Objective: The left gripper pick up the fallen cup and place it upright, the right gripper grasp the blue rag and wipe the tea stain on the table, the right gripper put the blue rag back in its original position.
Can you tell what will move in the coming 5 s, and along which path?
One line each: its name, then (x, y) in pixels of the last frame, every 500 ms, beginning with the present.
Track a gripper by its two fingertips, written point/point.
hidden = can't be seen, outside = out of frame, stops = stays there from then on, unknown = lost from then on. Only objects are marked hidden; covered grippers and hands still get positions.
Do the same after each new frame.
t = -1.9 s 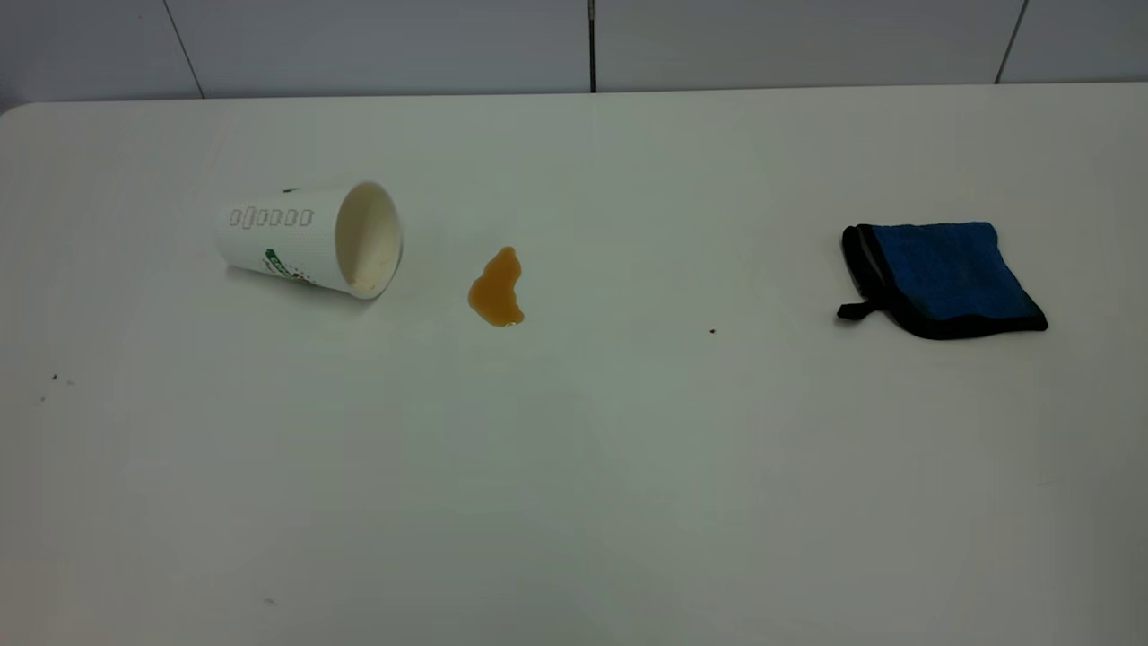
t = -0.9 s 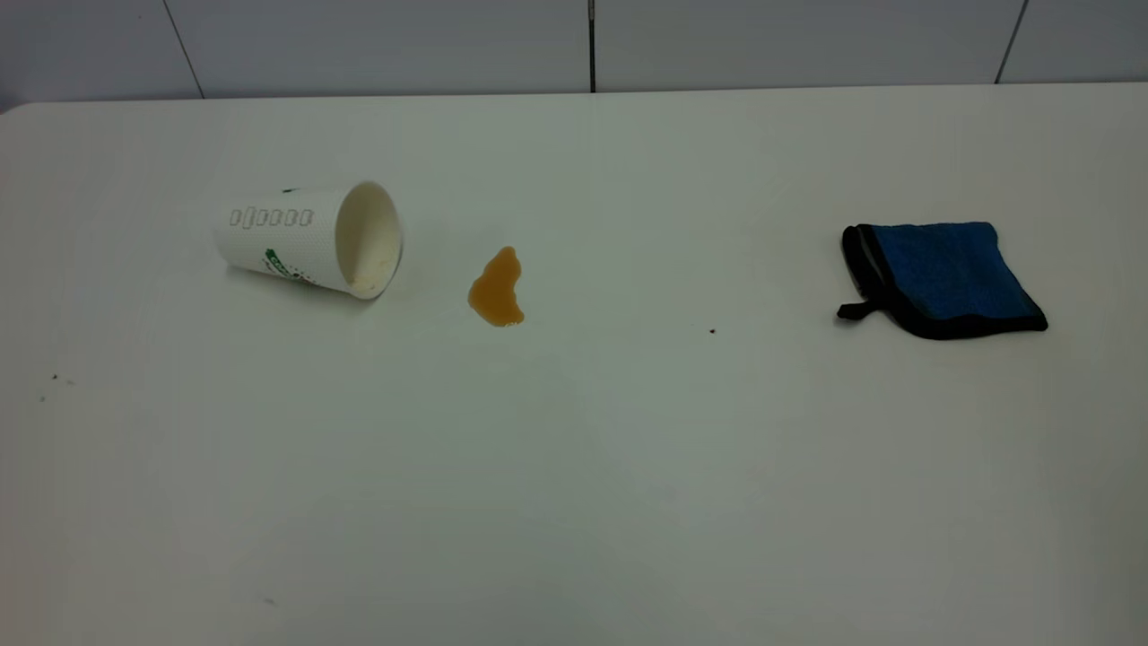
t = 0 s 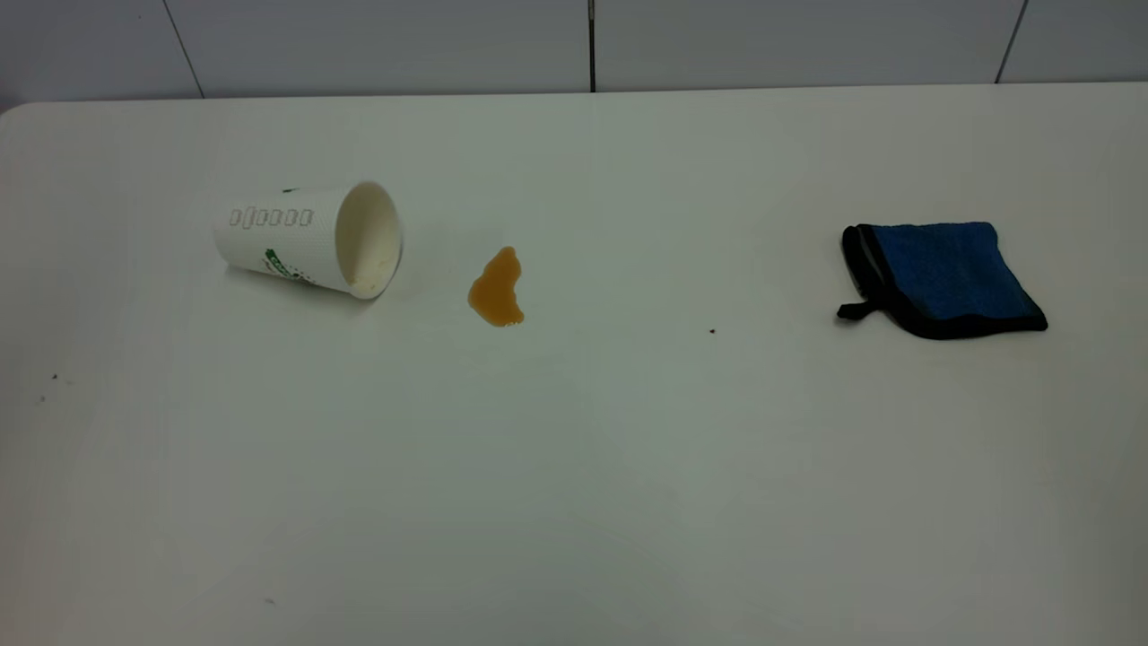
white paper cup: (310, 239) (310, 239) (310, 239) (310, 239) (310, 239) (310, 239) (312, 220) (331, 172) (341, 183) (338, 200) (332, 208)
robot's left gripper: outside outside/(74, 108) (287, 119)/(357, 151) (370, 125)/(431, 170) (323, 169)/(384, 214) (290, 189)/(349, 235) (281, 184)/(292, 194) (306, 92)/(307, 92) (288, 155)/(288, 155) (287, 188)/(288, 188) (279, 185)/(285, 186)

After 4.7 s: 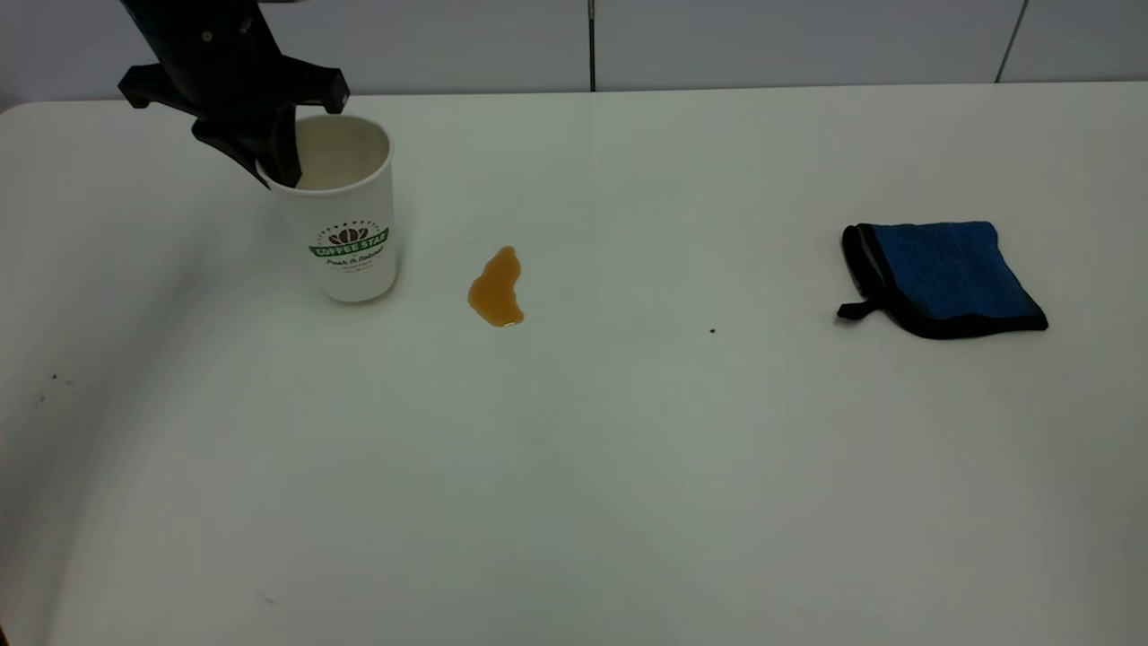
robot's left gripper: (285, 184)/(286, 184) (269, 195)/(298, 197) (243, 173)/(306, 177) outside outside outside stops

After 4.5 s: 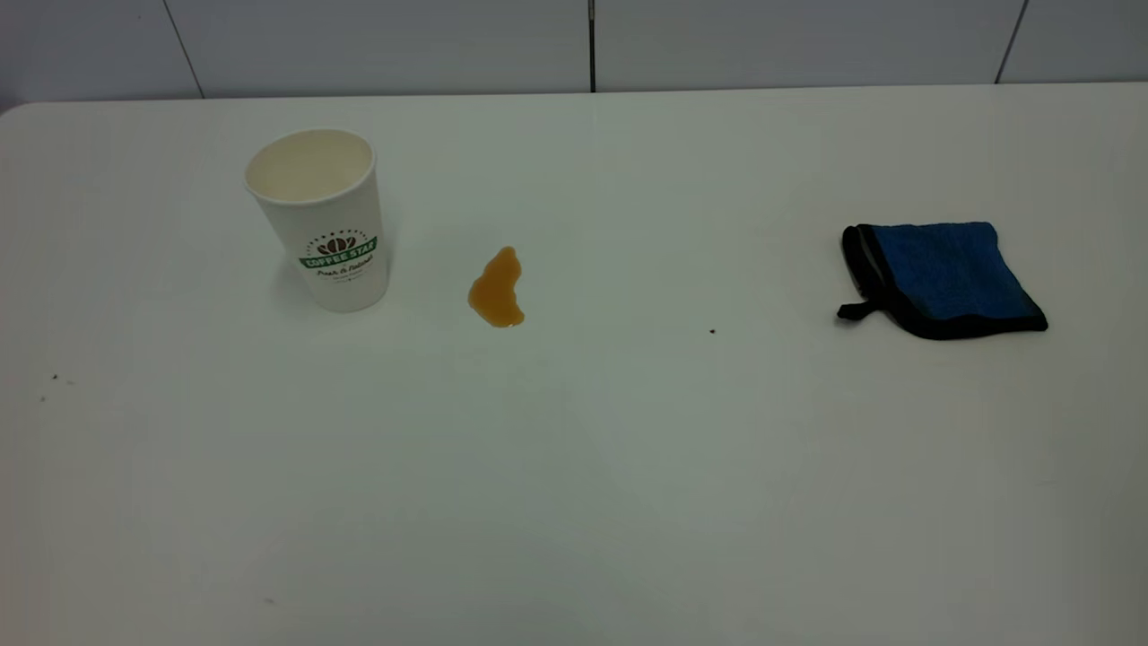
blue rag with black trim: (940, 280) (940, 280) (940, 280) (940, 280) (940, 280) (940, 280) (893, 268) (660, 241) (557, 222) (554, 250) (551, 278)
robot's right gripper: outside outside (1129, 43)/outside (896, 174)/(965, 161) (892, 206)/(952, 185) (912, 279)/(969, 261) (931, 278)/(936, 277) (666, 214)/(670, 211) (555, 216)/(559, 213) (505, 296)/(509, 293) (555, 283)/(559, 280)

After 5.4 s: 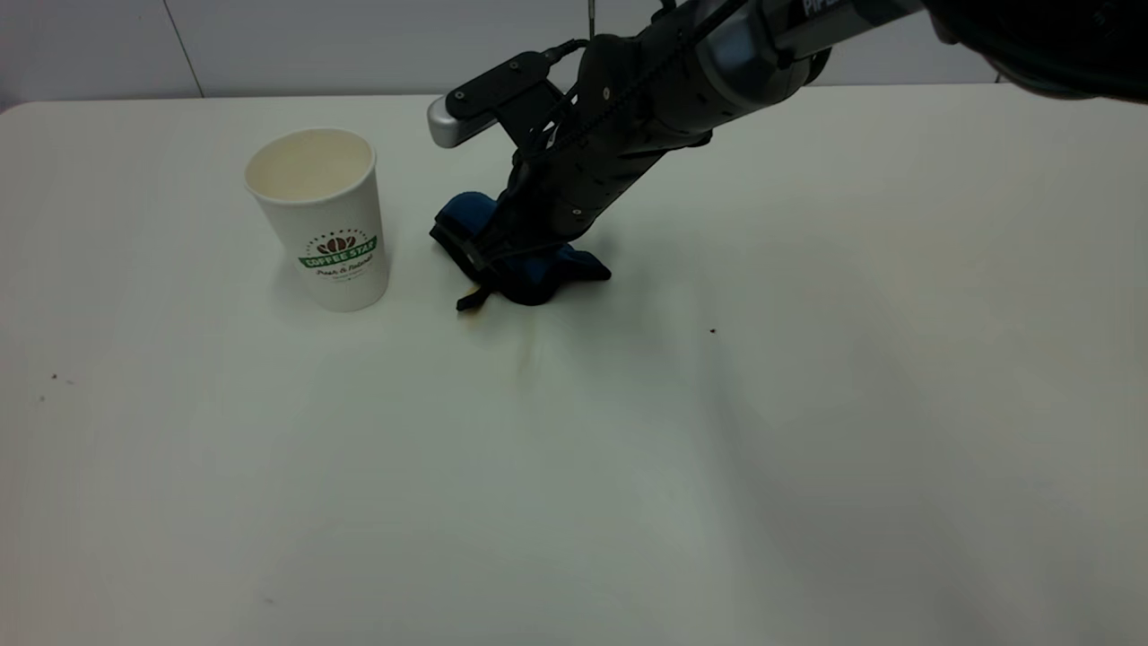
blue rag with black trim: (511, 251) (507, 286) (507, 327) (508, 286) (673, 280) (819, 277) (527, 336) (653, 387) (840, 287) (868, 275) (868, 276)
robot's right gripper: (515, 236)/(520, 234) (505, 281)/(509, 278) (509, 343)/(513, 340) (494, 260)/(498, 257) (682, 283)/(686, 280) (826, 267)/(831, 266) (534, 313)/(539, 311) (663, 372)/(668, 369) (871, 267)/(877, 265) (856, 211)/(917, 196) outside

